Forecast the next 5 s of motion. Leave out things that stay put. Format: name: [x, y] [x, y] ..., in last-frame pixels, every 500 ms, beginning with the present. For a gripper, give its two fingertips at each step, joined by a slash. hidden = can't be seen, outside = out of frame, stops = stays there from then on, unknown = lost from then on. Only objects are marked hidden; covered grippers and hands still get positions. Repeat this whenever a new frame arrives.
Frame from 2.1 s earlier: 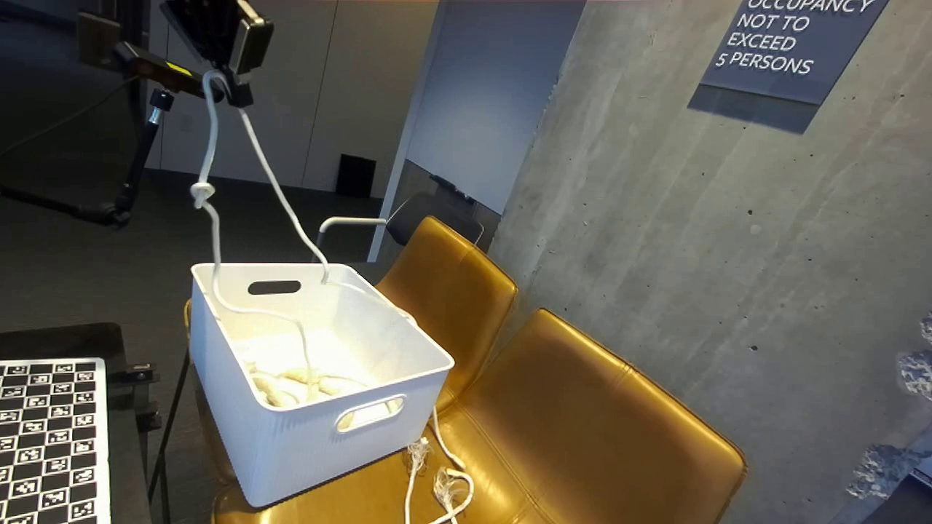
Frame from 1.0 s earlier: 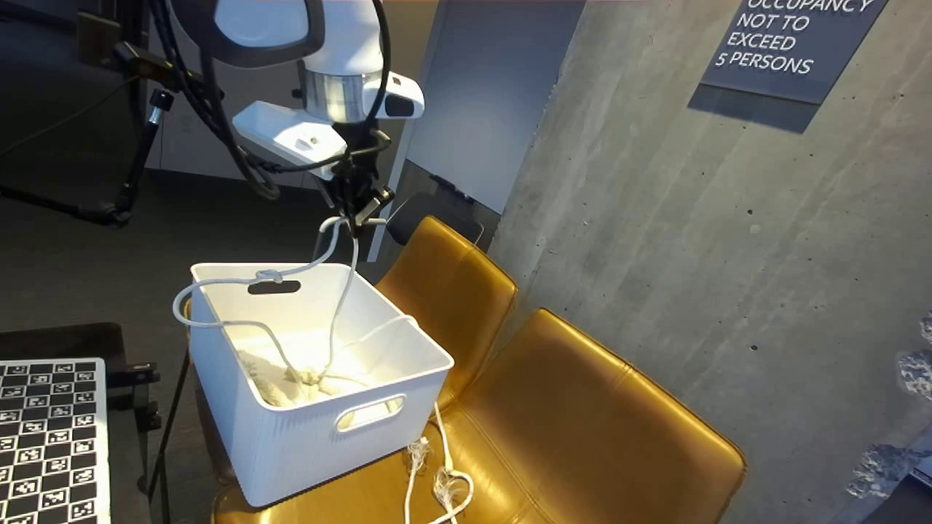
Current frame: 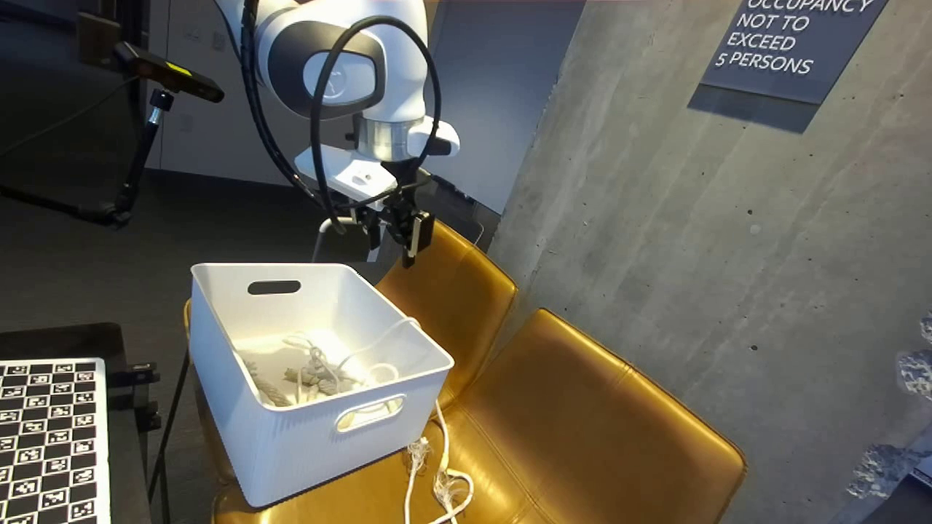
gripper: [406, 266]/[376, 250] [446, 304]/[405, 282] [459, 342]/[422, 318] [464, 345]/[429, 320] [451, 345]/[419, 321] [444, 348]/[414, 324] [431, 342]/[417, 331] [426, 335]/[426, 335] [442, 301]/[437, 298] [438, 318]/[417, 303] [427, 338]/[397, 316]

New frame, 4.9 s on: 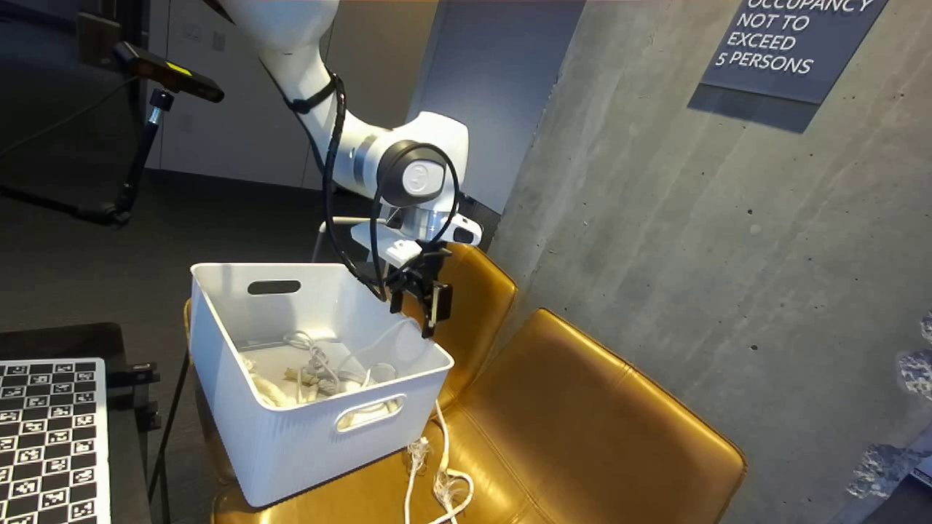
long knotted white rope: [358, 371] [358, 371] [359, 371] [360, 371] [360, 372] [356, 358] [349, 328] [325, 294] [297, 284] [309, 313] [314, 357]
gripper: [427, 336]/[397, 314] [428, 342]/[397, 319] [428, 342]/[397, 320] [427, 347]/[404, 331] [415, 348]/[409, 345] [410, 339]/[409, 338] [380, 268]/[379, 267] [321, 186]/[319, 186] [279, 158]/[277, 158] [311, 223]/[309, 222] [339, 256]/[321, 244]

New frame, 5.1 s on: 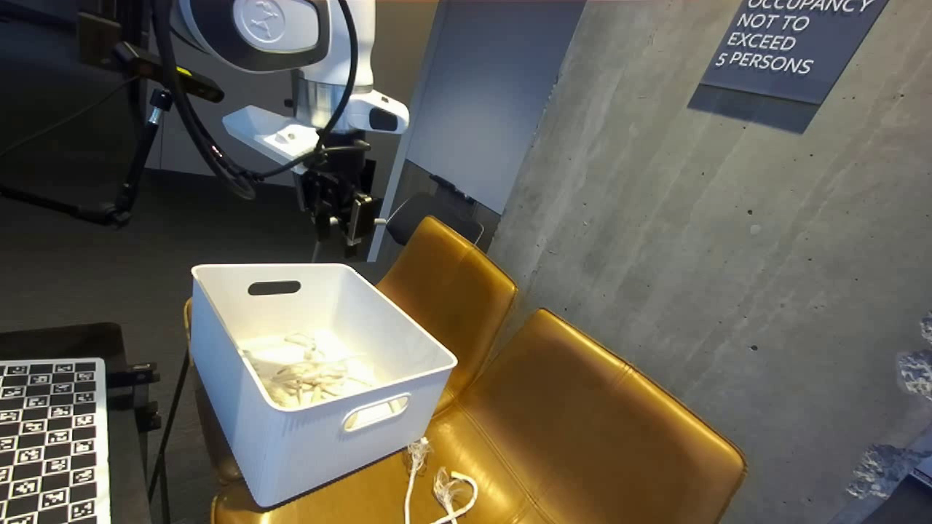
short frayed white rope: [454, 501] [454, 501] [454, 501] [454, 501] [454, 501] [454, 501] hidden hidden hidden hidden [437, 512]
gripper: [349, 256]/[325, 241] [415, 293]/[373, 264] [459, 369]/[412, 327] [477, 439]/[432, 390] [478, 504]/[436, 450] outside/[433, 473] outside/[434, 490] outside/[429, 507] outside/[442, 514] outside [448, 515]/[446, 512]

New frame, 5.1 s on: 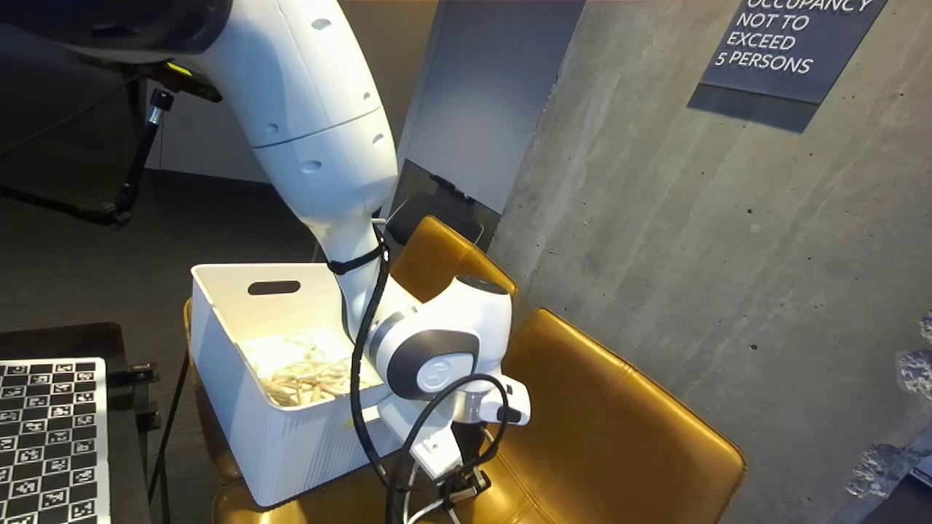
short frayed white rope: [437, 512] [440, 503] [456, 505] [451, 517] hidden hidden hidden [469, 518] [475, 467] [435, 358] [348, 319]
gripper: [449, 508]/[446, 505] [462, 472]/[460, 470] [461, 489]/[460, 489] [464, 517]/[451, 502] outside/[415, 495] outside/[415, 516] outside outside [489, 455]/[488, 453] [455, 315]/[454, 314] [341, 247]/[338, 246]

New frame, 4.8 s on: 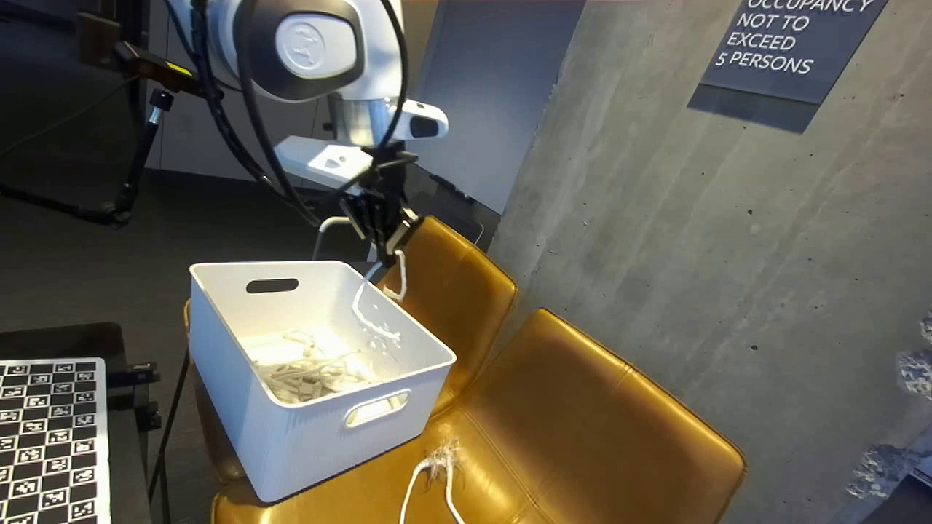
short frayed white rope: [380, 298] [301, 350] [296, 356] stops
short frayed white rope: [431, 492] [431, 492] [431, 492] [431, 492] [431, 492] [431, 492] hidden hidden hidden [431, 511] [453, 467]
gripper: [390, 266]/[388, 265] [301, 240]/[286, 234] [357, 285]/[317, 263] [450, 395]/[402, 350] [485, 513]/[439, 451] outside/[438, 516] outside outside outside outside [533, 457]/[531, 455]

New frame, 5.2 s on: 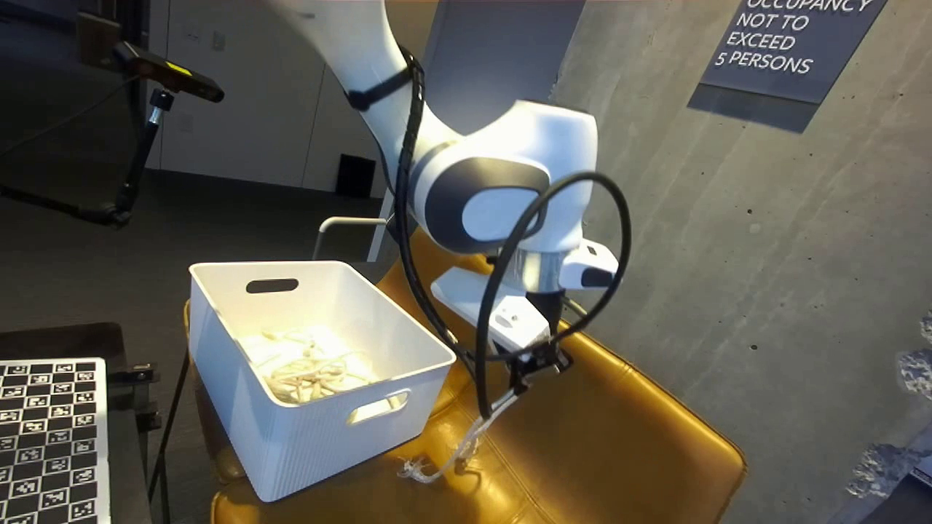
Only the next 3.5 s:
short frayed white rope: [466, 441] [416, 337] [359, 237] [283, 189] [310, 255] [307, 293] [305, 330] [303, 360]
gripper: [520, 394]/[518, 392] [448, 272]/[446, 271] [366, 157]/[364, 156] [318, 99]/[316, 98] [349, 175]/[347, 174] [365, 231]/[346, 220] [381, 252]/[339, 225] [382, 253]/[339, 225]

